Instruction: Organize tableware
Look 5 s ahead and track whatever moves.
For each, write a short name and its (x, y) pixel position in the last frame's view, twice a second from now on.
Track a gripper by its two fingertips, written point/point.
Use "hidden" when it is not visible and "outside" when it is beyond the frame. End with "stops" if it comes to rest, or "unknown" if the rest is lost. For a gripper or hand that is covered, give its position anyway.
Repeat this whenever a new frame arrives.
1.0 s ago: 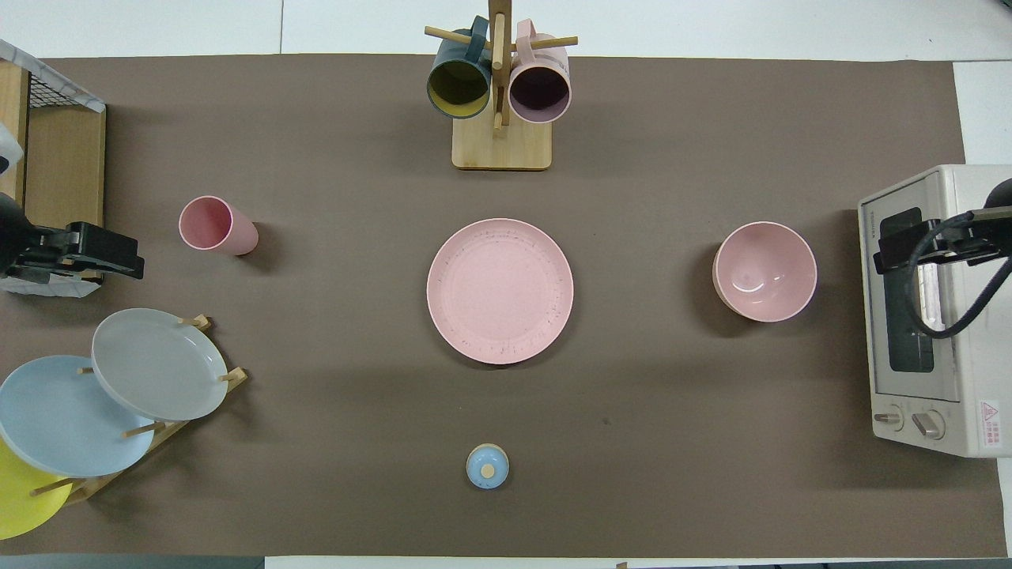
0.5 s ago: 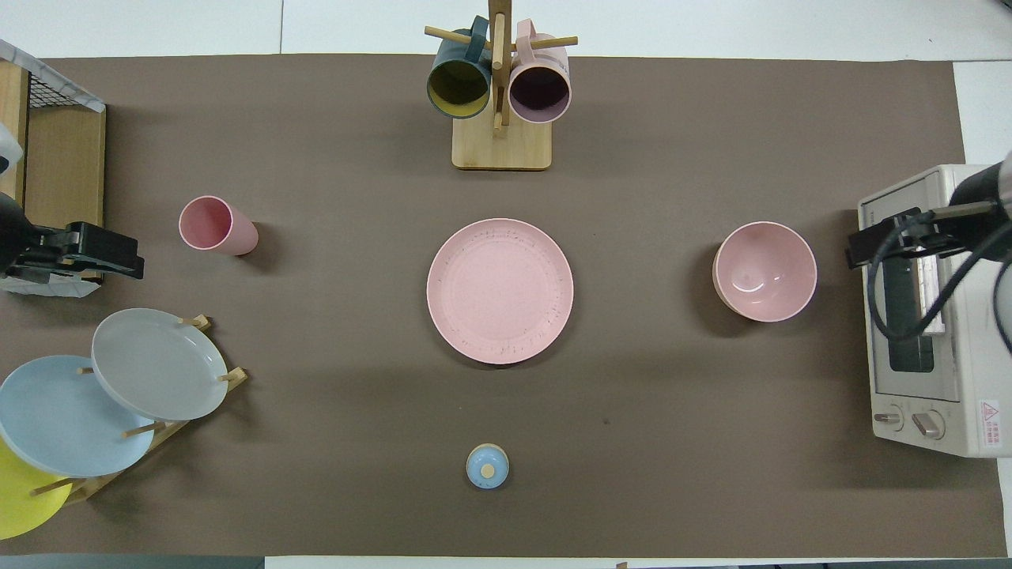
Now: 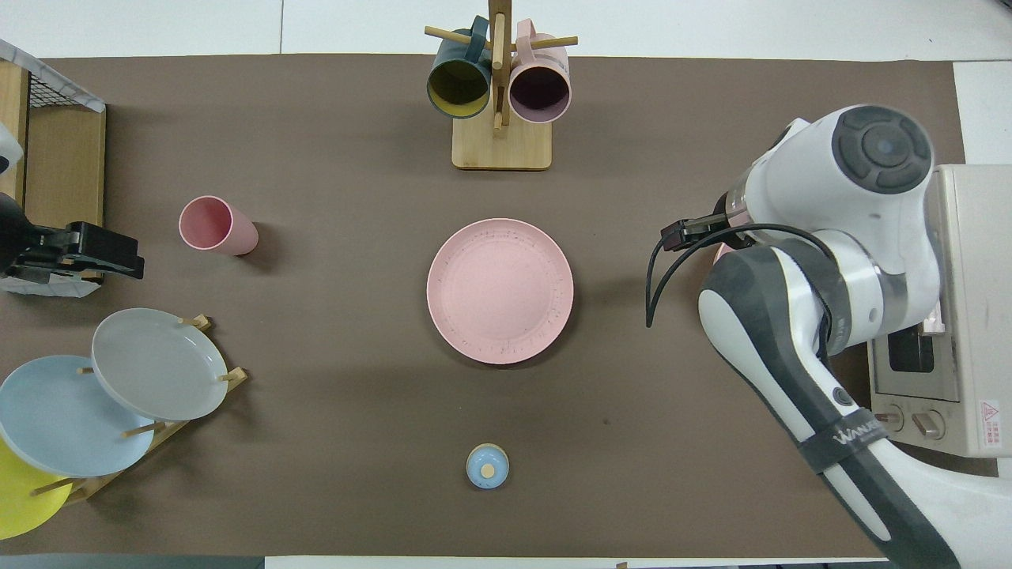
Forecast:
pink bowl: hidden (765, 272) (765, 272) (765, 272) (765, 272) (757, 266) hidden (512, 277) (509, 272) (501, 286) (501, 286)
robot's left gripper: (132, 267)/(42, 272) (132, 267)/(42, 272) (132, 267)/(42, 272) (132, 267)/(42, 272) (132, 267)/(42, 272) (131, 265)/(41, 270) (128, 255)/(39, 261) (158, 209)/(81, 217) (239, 197)/(176, 202) (257, 212)/(196, 216) (264, 228)/(216, 232)
robot's right gripper: (740, 232)/(677, 243) (739, 265)/(680, 276) (738, 269)/(700, 278) (729, 269)/(701, 276) (722, 274)/(705, 278) (712, 277)/(709, 278) (604, 265)/(601, 266) (463, 285)/(460, 286) (461, 273)/(458, 273) (453, 287)/(451, 287) (466, 285)/(445, 286)

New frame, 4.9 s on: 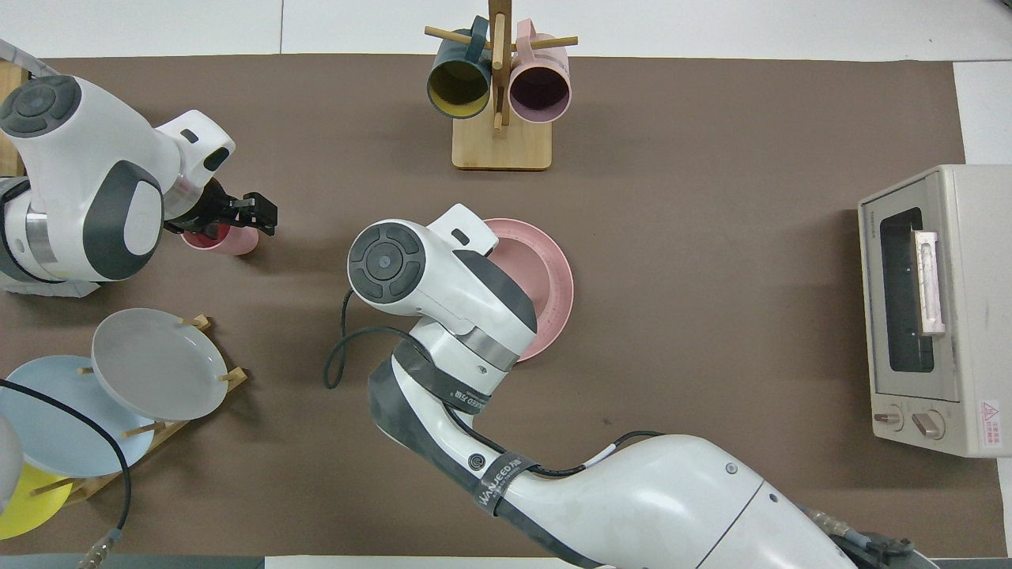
pink handleless cup: (218, 228) (219, 231) (207, 208) (369, 229) hidden hidden hidden hidden hidden (501, 286) (501, 286)
robot's left gripper: (265, 225)/(211, 230) (244, 230)/(238, 231) (221, 201)/(218, 201) (396, 198)/(392, 199) (509, 251)/(506, 252) (518, 273)/(515, 275) (520, 278)/(516, 280) (526, 254)/(480, 276) (310, 183)/(234, 215) (150, 228)/(62, 242) (152, 257)/(65, 264)
robot's right gripper: (461, 286)/(450, 286) (551, 235)/(485, 238) (817, 215)/(732, 229) (896, 243)/(814, 254) (915, 250)/(833, 261) (916, 254)/(834, 264) (935, 260)/(853, 266) (947, 261)/(864, 265) (956, 256)/(872, 261) (964, 261)/(879, 265) (971, 262)/(885, 265)

